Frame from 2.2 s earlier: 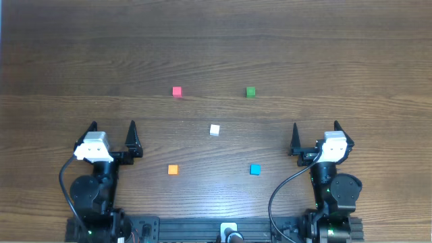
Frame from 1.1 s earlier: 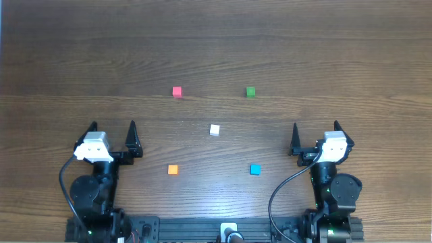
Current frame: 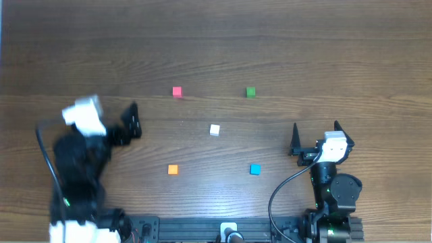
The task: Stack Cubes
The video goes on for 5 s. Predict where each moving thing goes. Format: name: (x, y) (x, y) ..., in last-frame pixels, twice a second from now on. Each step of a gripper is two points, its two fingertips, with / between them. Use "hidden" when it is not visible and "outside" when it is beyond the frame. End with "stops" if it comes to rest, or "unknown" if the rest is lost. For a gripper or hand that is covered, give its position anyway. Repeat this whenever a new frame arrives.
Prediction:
robot's left gripper: (100, 107)/(133, 103) (141, 58)/(176, 54) (159, 77)/(190, 74) (167, 90)/(193, 88) (169, 91)/(190, 89) (171, 92)/(184, 91) (176, 89)/(181, 89) (194, 91)/(202, 91) (215, 118)/(222, 117) (212, 121)/(219, 121) (212, 125)/(219, 124)

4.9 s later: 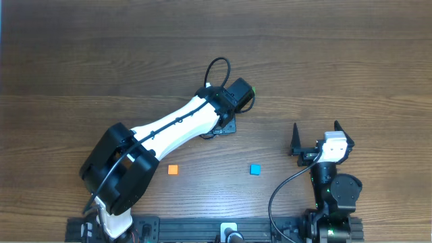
robot's left gripper: (211, 125)/(218, 125) (211, 123)/(218, 122) (211, 123)/(218, 123) (206, 125)/(224, 123) (198, 120)/(228, 117) (178, 127)/(215, 125) (157, 164)/(187, 159) (162, 166)/(189, 163) (163, 167)/(188, 165) (163, 171)/(189, 169) (168, 172)/(183, 170)

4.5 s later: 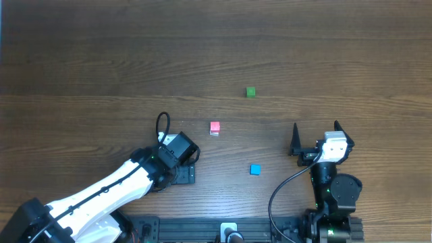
robot's left gripper: (163, 171)/(189, 169) (168, 172)/(183, 170) (168, 173)/(180, 171) (170, 171)/(177, 170) (171, 165)/(178, 164) (201, 119)/(209, 119) (213, 123)/(220, 123) (213, 126)/(220, 126) stops

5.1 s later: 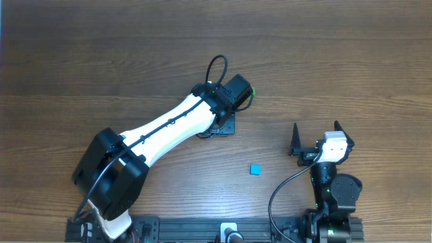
robot's left gripper: (212, 126)/(219, 127) (203, 127)/(229, 127) (202, 119)/(234, 119) (142, 41)/(181, 31) (69, 78)/(114, 76) (100, 112)/(138, 116) (104, 120)/(140, 124) stops
robot's right gripper: (296, 125)/(334, 123) (296, 125)/(334, 123) (296, 125)/(334, 123) (296, 125)/(334, 123) (296, 125)/(334, 123) (296, 125)/(334, 123) (296, 125)/(334, 123) (296, 125)/(334, 123) (297, 123)/(334, 121) (295, 103)/(332, 100) (254, 68)/(288, 64)

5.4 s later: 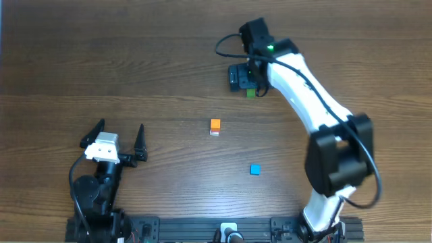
robot's right gripper: (235, 83)/(266, 81) (237, 91)/(265, 92) (241, 91)/(257, 91) (245, 92)/(253, 92) (247, 93)/(251, 93) (223, 102)/(227, 101) (210, 116)/(214, 116) (211, 119)/(215, 119) stops

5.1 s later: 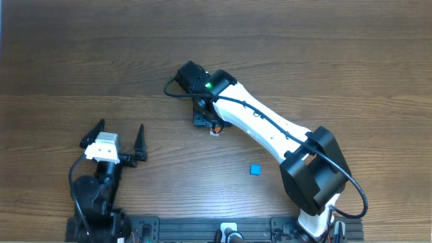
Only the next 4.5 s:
robot's right gripper: (206, 120)/(221, 120) (198, 121)/(230, 120) (219, 144)/(255, 138) (240, 161)/(273, 160) (241, 169)/(272, 169) (240, 169)/(267, 171) (245, 169)/(260, 171) (249, 169)/(255, 170) (247, 156)/(249, 156) (222, 116)/(226, 116)

